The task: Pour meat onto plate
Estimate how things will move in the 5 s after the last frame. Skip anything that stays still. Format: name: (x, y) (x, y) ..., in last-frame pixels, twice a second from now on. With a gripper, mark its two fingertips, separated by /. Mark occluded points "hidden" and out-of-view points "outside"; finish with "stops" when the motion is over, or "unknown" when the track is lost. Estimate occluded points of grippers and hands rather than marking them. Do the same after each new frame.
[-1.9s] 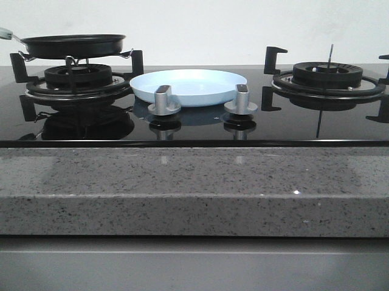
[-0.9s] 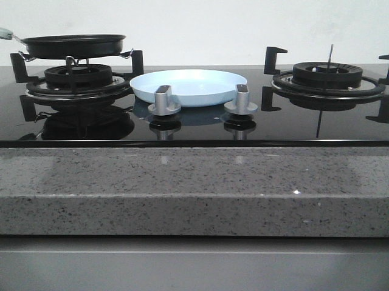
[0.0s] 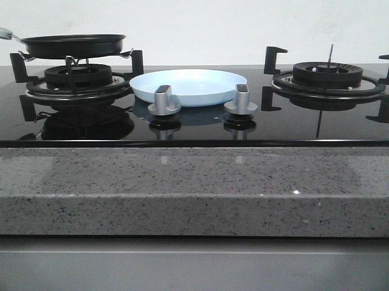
robot's right gripper: outside outside outside outside outside outside outside/(333, 8) (254, 40)/(280, 48) (244, 62)/(269, 69) (226, 61)/(249, 70) (228, 62)/(246, 69)

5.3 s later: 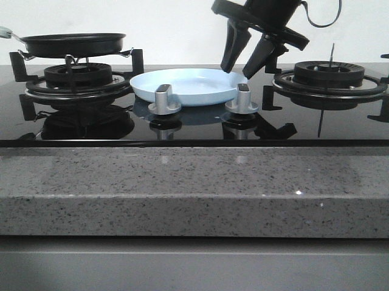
light blue plate: (188, 87) (188, 87) (188, 87) (188, 87) (188, 87) (181, 86) (174, 85) (176, 77) (181, 71) (188, 75) (196, 78)
robot's right gripper: (228, 61)/(246, 70) (229, 61)/(248, 71) (232, 61)/(250, 71) (227, 64)/(246, 74) (226, 67)/(243, 77) (227, 67)/(236, 73) (228, 68)/(232, 70) (230, 66)/(231, 66) (239, 43)/(240, 44) (249, 13)/(250, 14) (286, 21)/(288, 22)

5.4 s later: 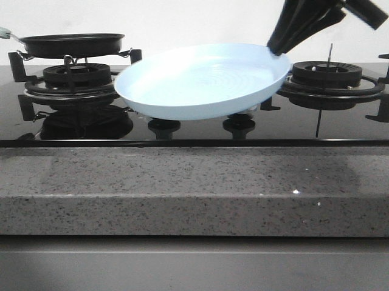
light blue plate: (202, 81) (194, 82) (193, 84) stops
black frying pan: (72, 45) (72, 45) (72, 45) (72, 45) (72, 45) (72, 45) (72, 45) (72, 45) (69, 45) (70, 42) (67, 29)
robot's left gripper: outside outside outside outside outside outside outside outside/(7, 16) outside/(1, 20) outside/(1, 14) outside
robot's right gripper: (278, 43)/(280, 44) (270, 49)/(271, 50) stops

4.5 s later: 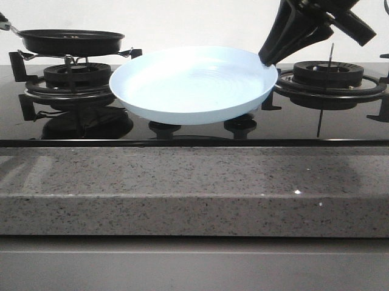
black frying pan: (70, 42) (67, 29) (114, 3) (166, 11) (174, 20) (169, 16) (164, 12) (177, 7) (181, 6) (170, 3) hidden
brown meat pieces: hidden (70, 30) hidden (174, 16) (176, 39) (176, 56) (175, 74) (178, 79) (182, 89) stops
robot's left gripper: outside/(1, 14) outside outside outside outside outside outside outside outside outside outside

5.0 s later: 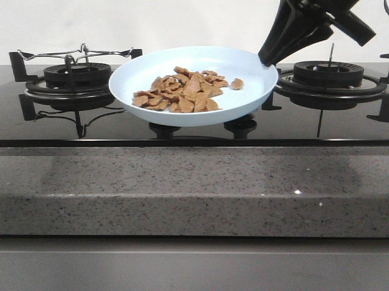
light blue plate: (193, 86) (193, 86) (193, 86) (193, 86) (193, 86) (193, 86) (193, 86) (193, 86) (193, 86) (194, 83) (197, 72)
black frying pan: hidden hidden (61, 8) (66, 39) (68, 45) stops
brown meat pieces: (183, 92) (183, 92) (183, 92) (183, 92) (183, 92) (183, 92) (183, 92) (183, 92) (183, 92) (184, 90) (188, 78)
robot's left gripper: outside outside outside outside/(1, 18) (2, 28)/(4, 13) (9, 35)/outside outside outside outside outside outside

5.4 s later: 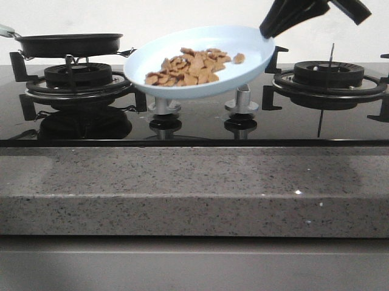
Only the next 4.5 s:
light blue plate: (199, 62) (185, 66) (202, 82) (205, 85) stops
brown meat pieces: (191, 69) (181, 69) (200, 84) (201, 86) stops
robot's right gripper: (270, 26)/(272, 27) (244, 40)/(245, 41) (258, 59)/(259, 60) (260, 62)/(263, 64) (261, 38)/(272, 46) outside outside outside outside outside

